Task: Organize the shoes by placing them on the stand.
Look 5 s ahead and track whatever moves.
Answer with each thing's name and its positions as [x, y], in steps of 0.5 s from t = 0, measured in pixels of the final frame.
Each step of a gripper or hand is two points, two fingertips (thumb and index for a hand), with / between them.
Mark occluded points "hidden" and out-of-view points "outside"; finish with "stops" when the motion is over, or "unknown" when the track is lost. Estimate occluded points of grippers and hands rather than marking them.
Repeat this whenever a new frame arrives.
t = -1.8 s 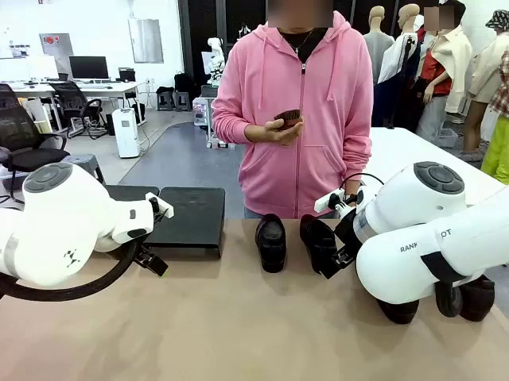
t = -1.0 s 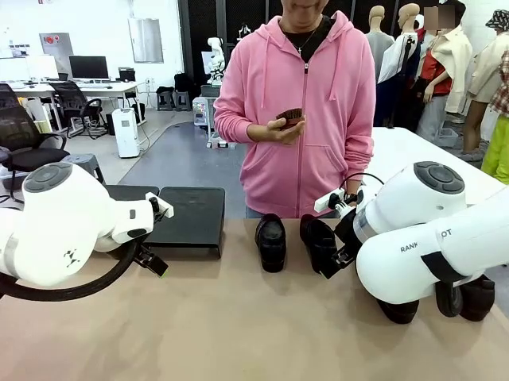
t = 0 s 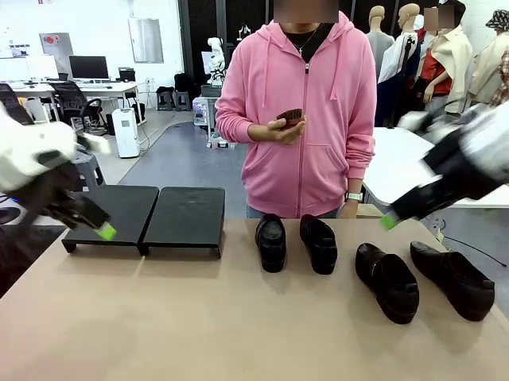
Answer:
black leather shoe: [388, 283] [388, 283] [388, 283] [388, 283] [368, 234] [345, 192] [314, 177] [299, 170] [299, 168] stops
wooden shoe brush: [290, 119] [289, 121] [289, 125] [285, 130] [282, 130] [278, 129] [274, 130] [282, 141] [287, 148] [278, 138] [267, 127]
hand on the left: [285, 121]/[305, 122] [284, 122]/[304, 125] [283, 126]/[302, 130] [278, 131]/[296, 137] [275, 131]/[293, 136] [272, 129]/[290, 136] [270, 125]/[283, 136] [278, 134]/[293, 139] [283, 140]/[299, 140] [276, 131]/[288, 136] [264, 123]/[278, 130]
hand on the right: [337, 220]/[340, 229] [329, 216]/[335, 223] [352, 195]/[344, 211] [404, 256]/[422, 275] [384, 214]/[398, 238] [361, 178]/[372, 205] [326, 161]/[336, 188] [311, 154]/[320, 180] [312, 153]/[321, 178] stops
robot's left gripper: [110, 236]/[80, 226] [25, 204]/[0, 207] [40, 208]/[12, 208] stops
robot's right gripper: [414, 218]/[383, 225] outside outside/[506, 187] [484, 199]/[456, 202] outside outside [480, 200]/[459, 200] [368, 190]/[339, 196] [505, 213]/[476, 207] outside [417, 205]/[391, 207]

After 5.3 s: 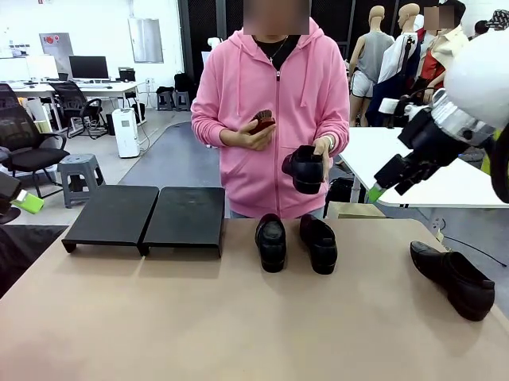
black leather shoe: [305, 168] [338, 186] [376, 238] [391, 277] [393, 285] stops
wooden shoe brush: [262, 122] [266, 124] [278, 125] [281, 127] [276, 128] [268, 128] [260, 128] [256, 128] [257, 127] [264, 129] [271, 130]
hand on the left: [257, 121]/[275, 126] [262, 125]/[279, 128] [273, 126]/[291, 129] [275, 128]/[294, 132] [270, 129]/[289, 132] [263, 129]/[281, 132] [257, 129]/[274, 131] [252, 128]/[269, 130] [252, 128]/[269, 131] [261, 129]/[275, 133] [269, 130]/[281, 136]
hand on the right: [316, 152]/[325, 179] [351, 170]/[362, 197] [394, 225]/[405, 246] [412, 269]/[423, 288] [399, 269]/[410, 287] [359, 243]/[367, 256] [326, 222]/[332, 232] [321, 221]/[327, 231] [319, 221]/[325, 230] [323, 220]/[329, 230] [326, 220]/[333, 230]
robot's right gripper: [400, 193]/[374, 196] outside outside outside outside outside/[497, 178] [340, 183]/[307, 184] [314, 200]/[283, 201] [307, 215]/[277, 213] [298, 229]/[268, 221] [298, 244]/[269, 235]

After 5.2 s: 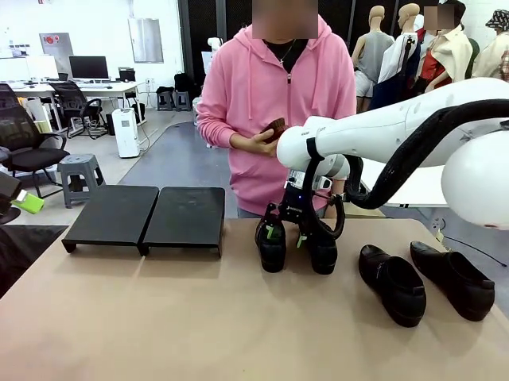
black leather shoe: [271, 243] [271, 243] [268, 235] [265, 231] [271, 246] [276, 260] [216, 285] [188, 307] [188, 319] stops
black leather shoe: [454, 280] [454, 280] [454, 280] [454, 280] [454, 280] [454, 280] [454, 280] [455, 280] [455, 274] [440, 246] [388, 208]
wooden shoe brush: [274, 130] [289, 128] hidden hidden hidden [289, 129] hidden [290, 129] hidden hidden hidden
hand on the left: [273, 131]/[284, 137] [284, 130]/[299, 134] [287, 129]/[304, 133] [287, 129]/[306, 134] [285, 129]/[304, 135] [283, 129]/[302, 136] [284, 129]/[303, 136] [283, 130]/[303, 136] [282, 130]/[301, 137] [279, 130]/[298, 136] [274, 129]/[293, 134]
hand on the right: [328, 220]/[335, 229] [344, 211]/[347, 221] [392, 214]/[392, 223] [441, 223]/[440, 232] [460, 246]/[469, 263] [480, 268]/[497, 294] [484, 275]/[495, 296] [486, 279]/[494, 296] [487, 271]/[494, 288] [463, 237]/[476, 256] [406, 196]/[417, 219]
robot's right gripper: [296, 246]/[269, 238] [287, 244]/[274, 240] [285, 246]/[283, 246] [271, 226]/[270, 226] [296, 254]/[295, 253] [296, 262]/[295, 262] [225, 290]/[223, 290] [200, 306]/[198, 306] [201, 319]/[196, 319] [219, 306]/[191, 306] [310, 265]/[263, 269]

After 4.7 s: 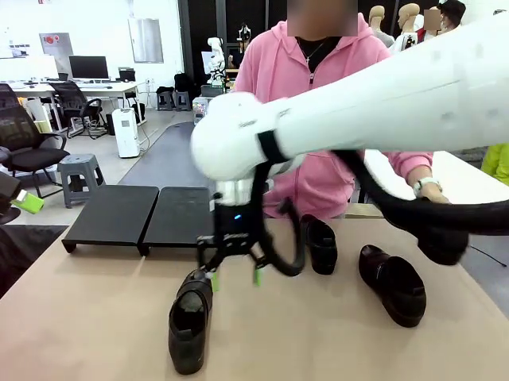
black leather shoe: [429, 230] [360, 193] [314, 172] [300, 166] [298, 164] [301, 163] [311, 162] [327, 160] [337, 158] [339, 156] [345, 156]
wooden shoe brush: hidden hidden hidden [261, 127] [262, 127] [264, 128] [275, 131] [296, 129] [314, 127] [332, 133] [323, 129]
hand on the left: [278, 129]/[297, 135] [271, 128]/[289, 133] [263, 127]/[281, 131] [258, 127]/[275, 130] [258, 126]/[275, 130] [259, 129]/[277, 132] [270, 131]/[288, 135] [291, 126]/[307, 131] [308, 122]/[323, 119] [326, 124]/[343, 126] [320, 121]/[336, 123]
hand on the right: [447, 217]/[463, 238] [379, 181]/[386, 206] [328, 161]/[333, 187] [311, 155]/[315, 182] [311, 153]/[315, 181] [313, 151]/[317, 180] [324, 149]/[329, 179] [342, 148]/[347, 177] [352, 147]/[357, 176] [353, 144]/[363, 173] [360, 144]/[369, 172]
robot's left gripper: [38, 208]/[10, 208] [38, 208]/[10, 208] [38, 208]/[10, 208] [38, 208]/[10, 208] [38, 208]/[10, 208] [38, 208]/[10, 208] [38, 208]/[10, 208] [39, 207]/[11, 207] [166, 262]/[130, 246] [209, 264]/[162, 270] [210, 267]/[163, 273]
robot's right gripper: [251, 288]/[214, 290] [307, 267]/[260, 274] [229, 287]/[192, 315] [342, 252]/[292, 251] [492, 302]/[446, 272] outside/[480, 257] outside/[479, 264] stops

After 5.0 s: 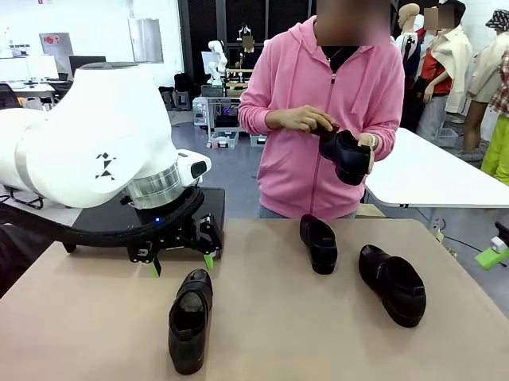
black leather shoe: [190, 321] [190, 321] [190, 321] [190, 321] [187, 321] [181, 315] [104, 275] [58, 247] [45, 232] [45, 216] [91, 196]
black leather shoe: [345, 156] [333, 152] [328, 153] [323, 152] [322, 151] [321, 149] [319, 148] [319, 149] stops
wooden shoe brush: [323, 129] [313, 127] stops
hand on the left: [320, 121]/[336, 123] [308, 118]/[323, 119] [301, 119]/[314, 113] stops
hand on the right: [360, 144]/[369, 172] [348, 139]/[358, 167] [343, 141]/[352, 169] [338, 138]/[347, 167] [336, 137]/[345, 165] [334, 134]/[344, 164] [331, 132]/[342, 162] [330, 133]/[341, 163] [330, 136]/[342, 165] stops
robot's left gripper: [210, 267]/[163, 273] [231, 311]/[185, 320] [229, 321]/[187, 327] [227, 324]/[194, 327] [210, 319]/[197, 320] [199, 315]/[197, 315] [131, 274]/[129, 273] [30, 253]/[28, 253] [38, 255]/[36, 254] [61, 206]/[60, 205] [98, 197]/[96, 197]

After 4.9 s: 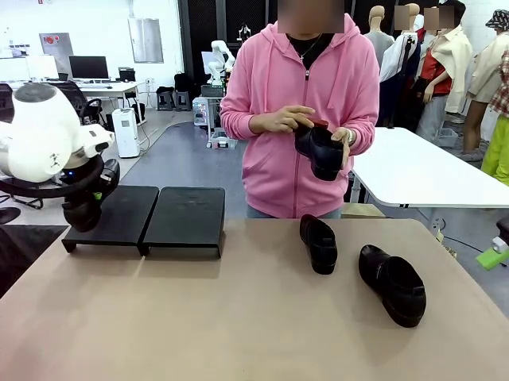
black leather shoe: [91, 196] [91, 197] [95, 206] stops
black leather shoe: [320, 152] [319, 154] [321, 155] [323, 152] [323, 154] [324, 151] [319, 150] [313, 148] [309, 148] [317, 151] [333, 157]
wooden shoe brush: [311, 126] [306, 127] [307, 127] [308, 125] [310, 127] [310, 127] [303, 126] [294, 126] [277, 116] [269, 111] [271, 114]
hand on the left: [301, 118]/[315, 111] [297, 119]/[309, 113] [297, 119]/[309, 113] [298, 117]/[311, 110] [301, 119]/[314, 114] [301, 119]/[314, 114] [294, 118]/[306, 112] [284, 119]/[297, 113] [268, 115]/[284, 117] [262, 114]/[279, 120] [265, 117]/[280, 120]
hand on the right: [332, 138]/[344, 167] [331, 140]/[342, 168] [332, 141]/[345, 170] [336, 138]/[348, 167] [335, 139]/[347, 169] [336, 137]/[349, 166] [331, 135]/[344, 164] [325, 134]/[339, 162] [321, 133]/[335, 160] [329, 137]/[344, 162] [346, 144]/[361, 166]
robot's left gripper: [97, 196]/[95, 196] [98, 198]/[97, 197] [106, 203]/[100, 202] [109, 197]/[86, 194] [108, 206]/[75, 207] [42, 223]/[24, 245] [54, 240]/[39, 265] [47, 235]/[32, 261] stops
robot's right gripper: outside/[481, 264] outside/[481, 264] outside/[481, 264] outside/[481, 264] outside/[481, 264] outside/[481, 264] outside/[481, 264] outside/[481, 264] outside/[481, 264] [498, 288]/[449, 257] [482, 273]/[426, 260]

